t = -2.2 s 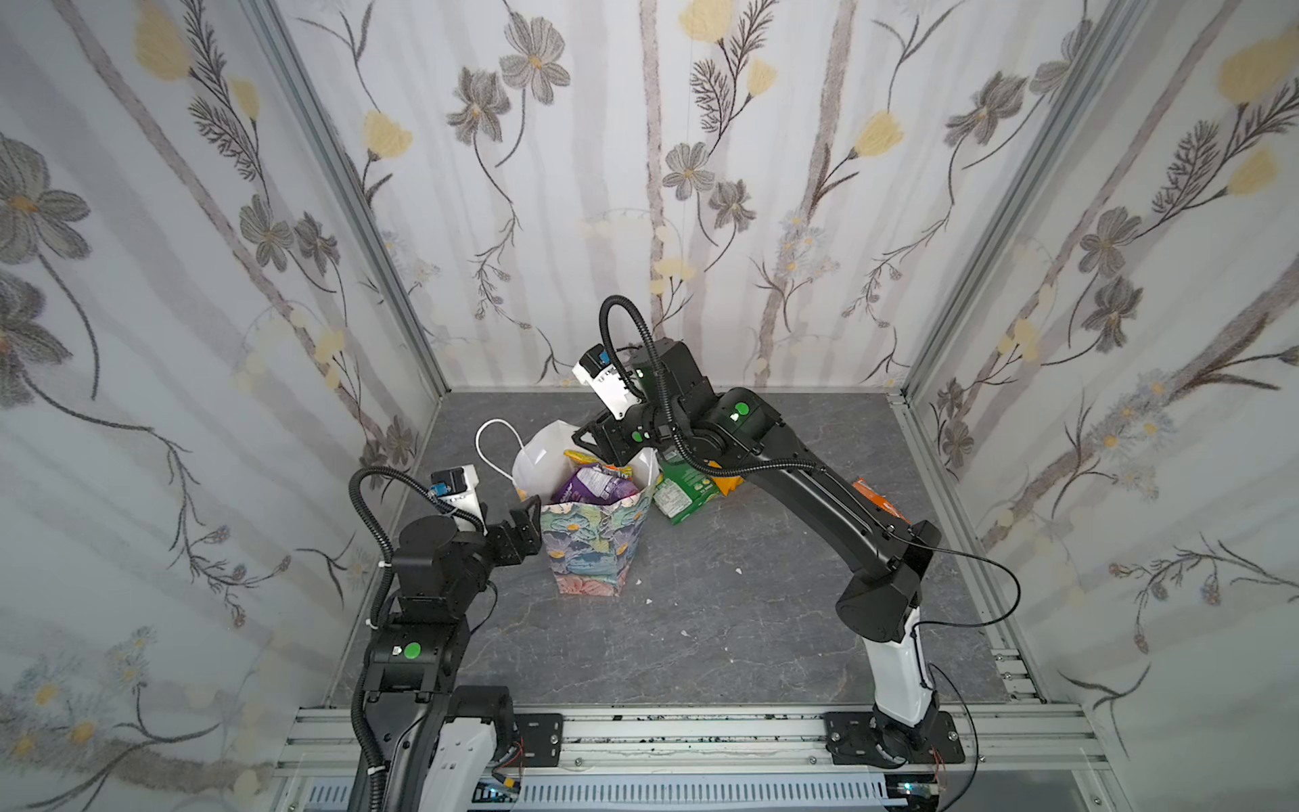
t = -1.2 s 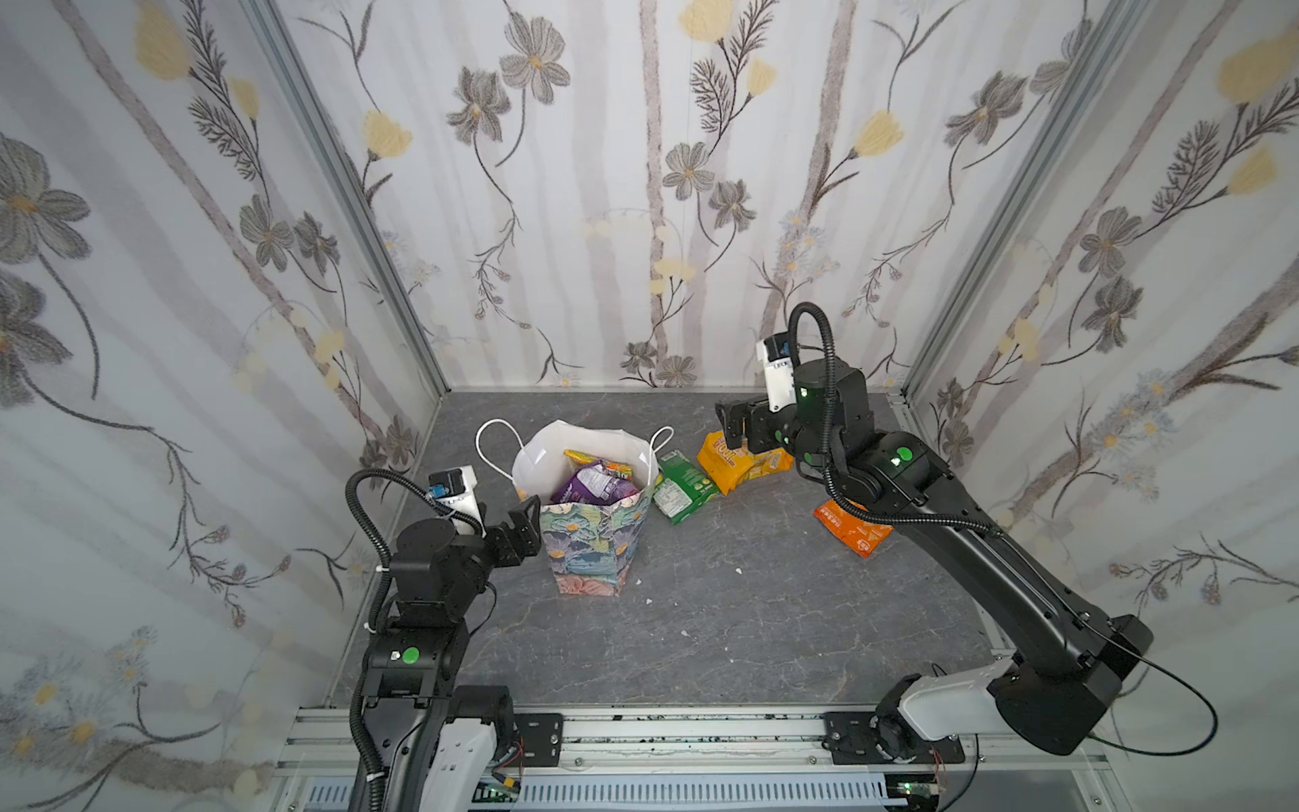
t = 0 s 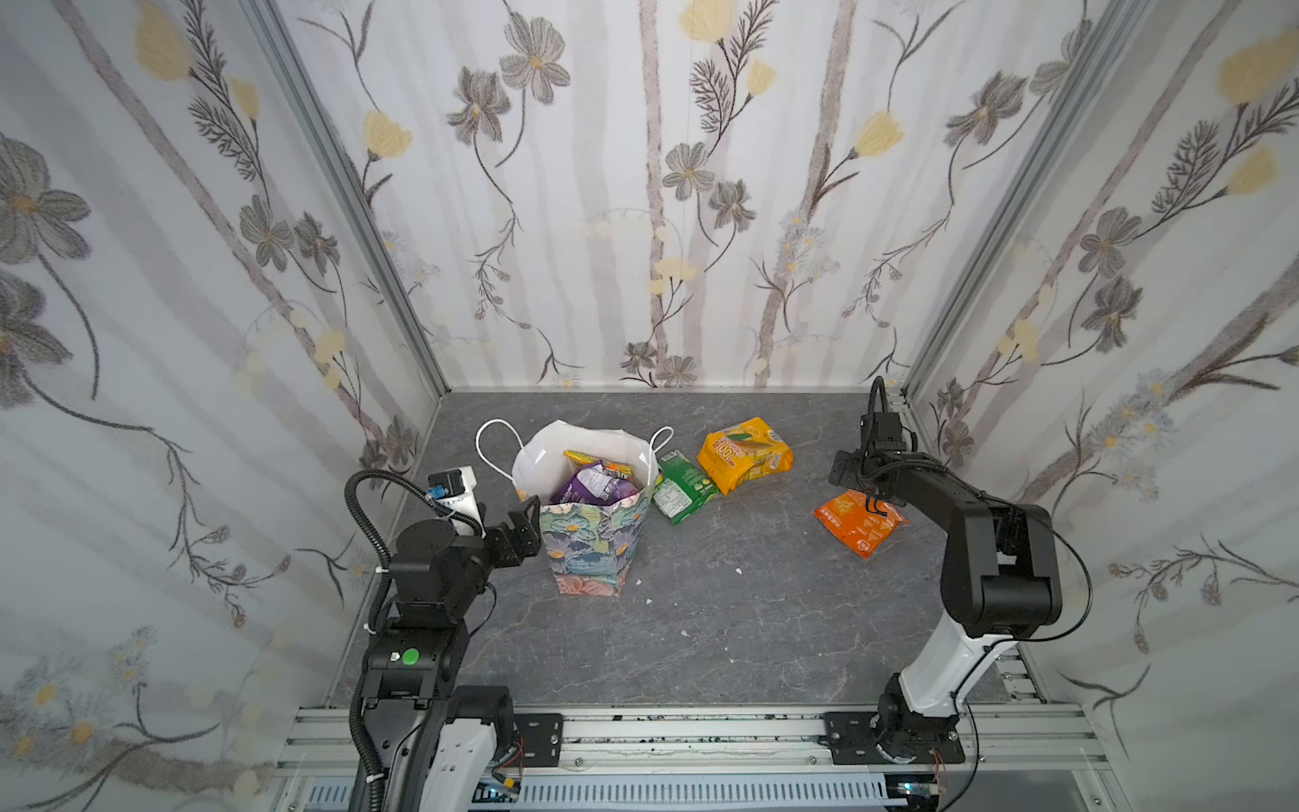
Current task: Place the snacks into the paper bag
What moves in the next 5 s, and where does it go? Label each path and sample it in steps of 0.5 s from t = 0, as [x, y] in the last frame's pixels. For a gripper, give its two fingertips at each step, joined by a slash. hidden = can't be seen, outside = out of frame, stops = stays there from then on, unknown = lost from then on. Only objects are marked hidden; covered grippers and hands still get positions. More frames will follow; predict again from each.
orange snack packet: [859, 522] [846, 538] [833, 556] [815, 584] [806, 594] [800, 598] [798, 597] [792, 597] [793, 576] [780, 525] [762, 489]
robot's right gripper: [841, 473]/[887, 488] [840, 475]/[883, 493] [825, 485]/[862, 504] [773, 521]/[808, 538] [813, 528]/[843, 552] [815, 560]/[847, 589] [811, 555]/[834, 577] [816, 576]/[816, 577] [810, 546]/[810, 546] [791, 492]/[791, 492] [767, 455]/[767, 455]

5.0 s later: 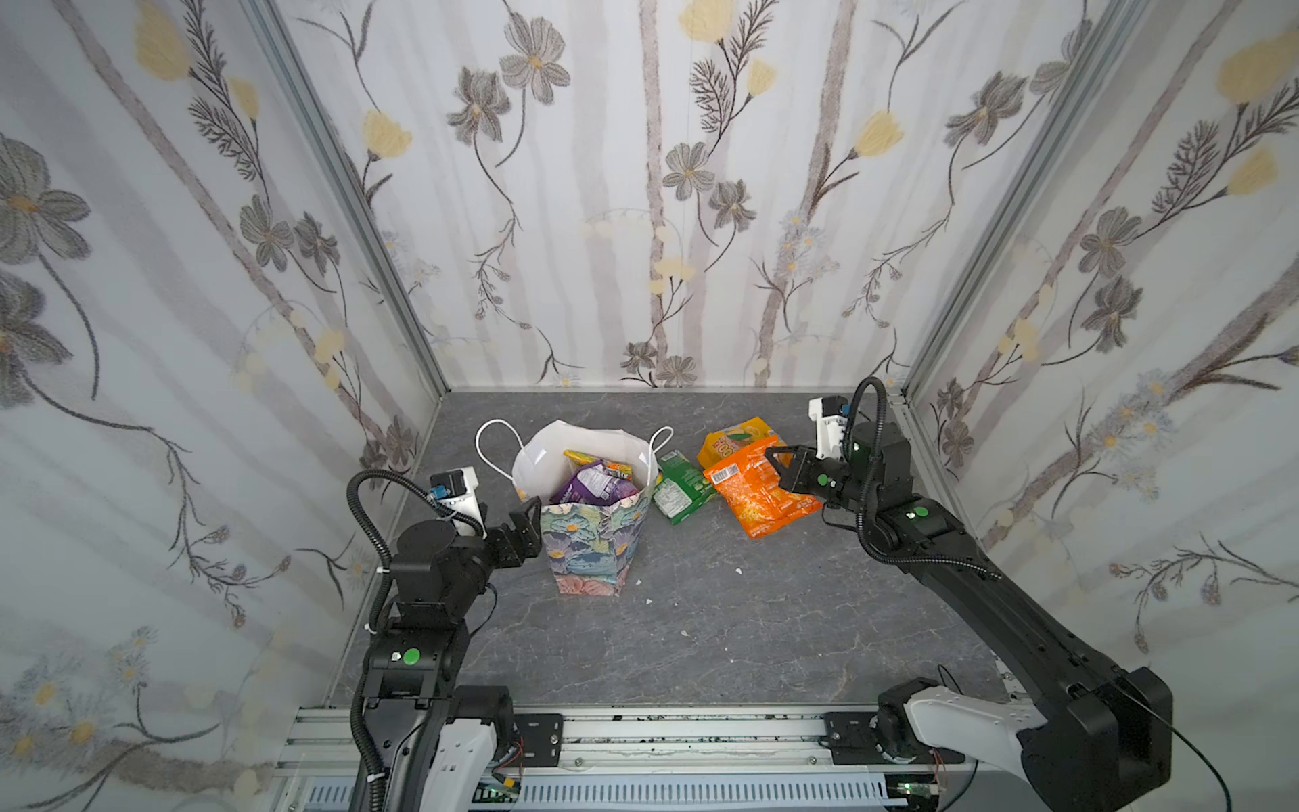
orange snack packet: [761, 487] [741, 453] [712, 410] [674, 380] [604, 395] [576, 431] [593, 452] [595, 469] [591, 484] [587, 497] [587, 497]
robot's right gripper: [765, 451]/[765, 451] [745, 417]/[745, 417] [723, 373]/[723, 373] [691, 345]/[691, 345] [599, 368]/[599, 368] [569, 399]/[569, 399] [580, 420]/[580, 420] [580, 435]/[581, 435] [566, 444]/[587, 425] [590, 407]/[616, 389] [693, 414]/[722, 410]

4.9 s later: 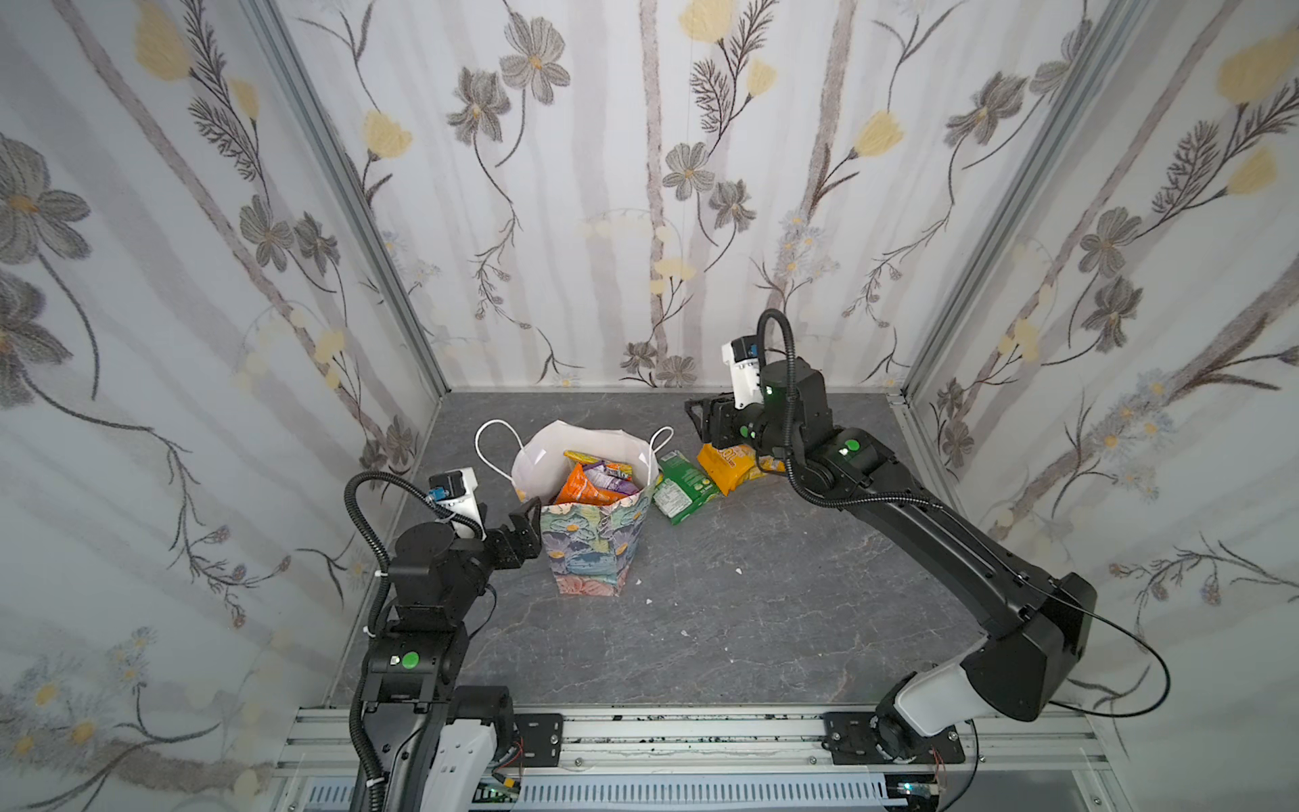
green snack packet: [680, 487] [680, 487] [680, 487] [680, 487] [680, 487] [676, 483] [681, 482] [691, 474] [705, 457] [709, 422] [709, 387]
robot's right gripper: [687, 407]/[716, 402] [707, 471]/[733, 472] [693, 504]/[717, 508] [681, 509]/[704, 514] [673, 513]/[696, 519] [679, 514]/[683, 516] [686, 516]/[686, 516] [692, 488]/[692, 488] [700, 447]/[700, 447] [707, 408]/[707, 408] [711, 367]/[711, 367]

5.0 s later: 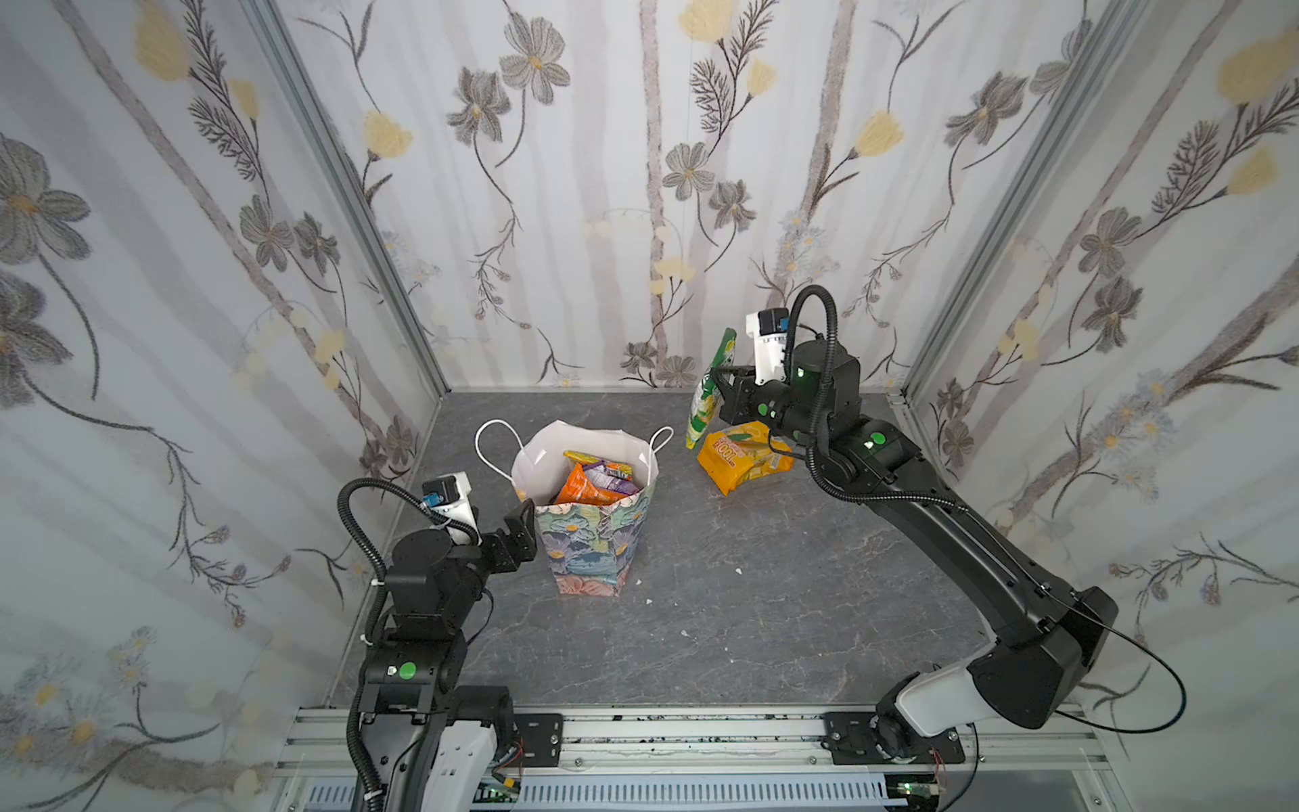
green snack packet: [710, 388] [684, 371] [657, 355] [619, 384] [607, 415] [615, 434] [620, 445] [616, 469] stops
robot's right gripper: [711, 370]/[711, 370] [696, 328]/[696, 328] [658, 320]/[658, 320] [615, 364]/[615, 364] [612, 398]/[612, 398] [634, 407]/[634, 407] [624, 409]/[624, 409] [594, 428]/[622, 403] [607, 470]/[628, 448] [626, 439]/[626, 439] [604, 454]/[609, 450]

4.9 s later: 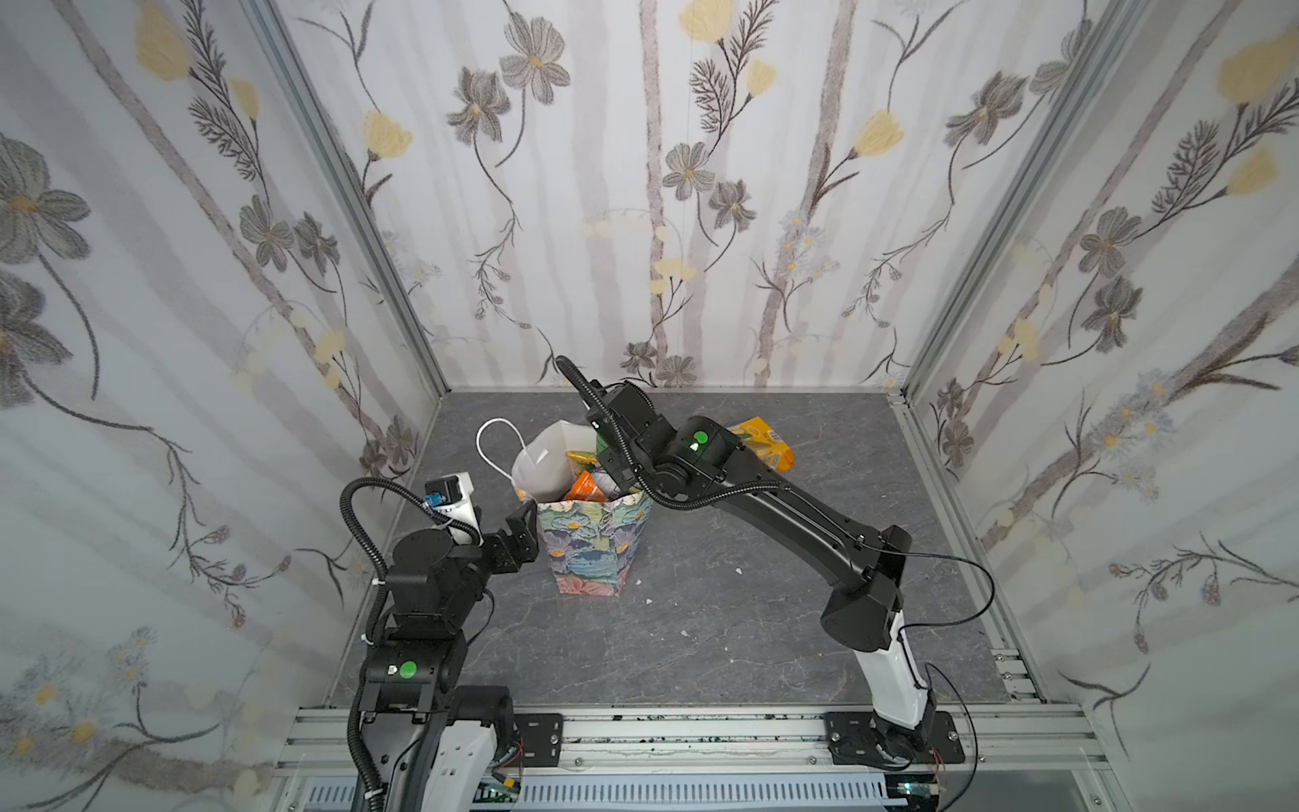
robot's left gripper: [481, 510]/[533, 504] [474, 501]/[527, 494] [527, 444]/[582, 448] [589, 451]/[627, 456] [614, 470]/[641, 473] [569, 457]/[598, 457] [595, 438]/[620, 441] [488, 448]/[537, 444] [485, 495]/[529, 486] [499, 489]/[540, 482] [503, 490]/[542, 484]
robot's right gripper: [621, 442]/[621, 442] [555, 479]/[581, 452] [651, 468]/[689, 445] [653, 441]/[662, 437] [663, 443]/[663, 443] [668, 447]/[668, 447] [663, 448]/[664, 448] [681, 457]/[714, 439] [750, 456]/[782, 453] [748, 466]/[775, 467] [733, 473]/[757, 474]

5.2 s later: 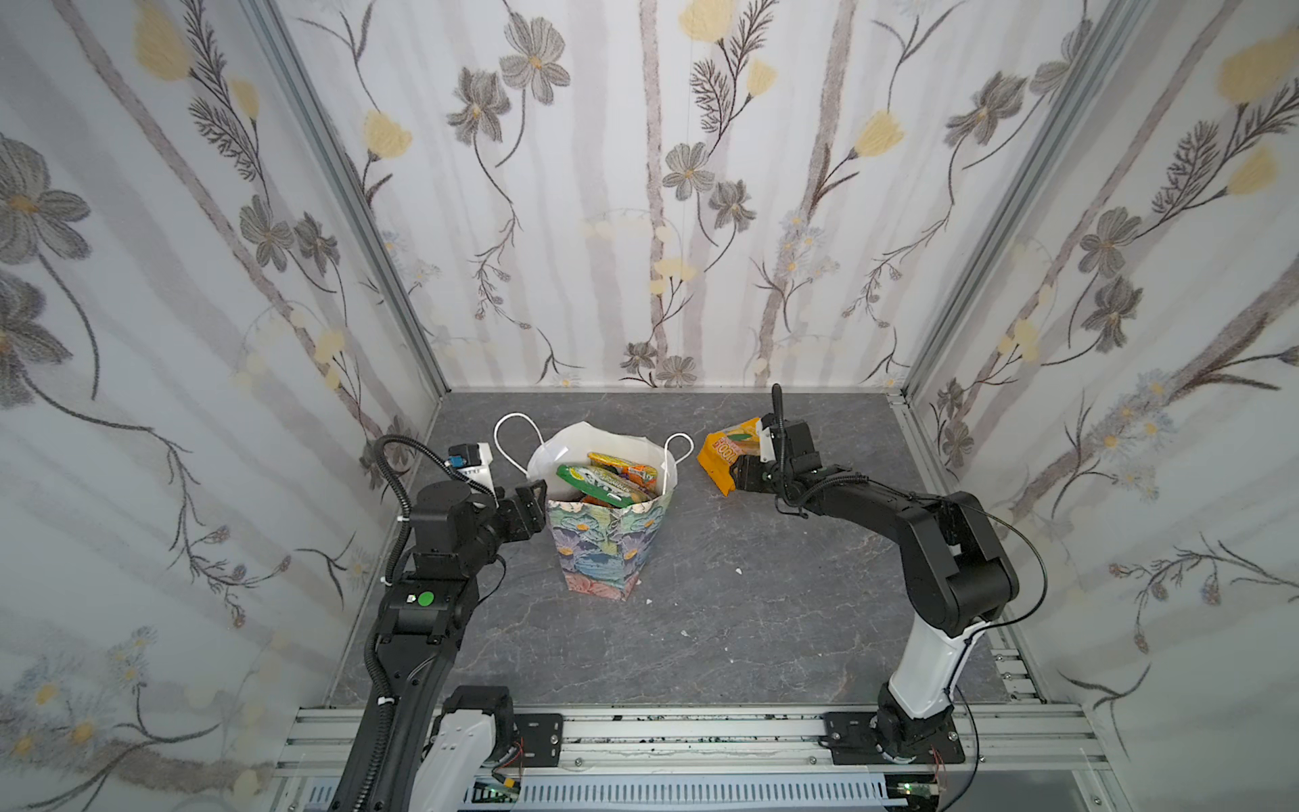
yellow snack packet: [743, 455] [743, 454] [743, 453] [743, 454] [738, 427] [730, 394] [710, 362] [652, 361] [574, 414] [572, 431] [576, 443]
robot's right gripper: [731, 470]/[754, 472] [730, 465]/[749, 469] [739, 465]/[739, 465] [744, 444]/[744, 444] [748, 411]/[748, 411] [747, 377]/[747, 377] [738, 338]/[738, 338] [671, 331]/[671, 331] [588, 394]/[588, 394] [582, 420]/[582, 420] [583, 423]/[583, 423]

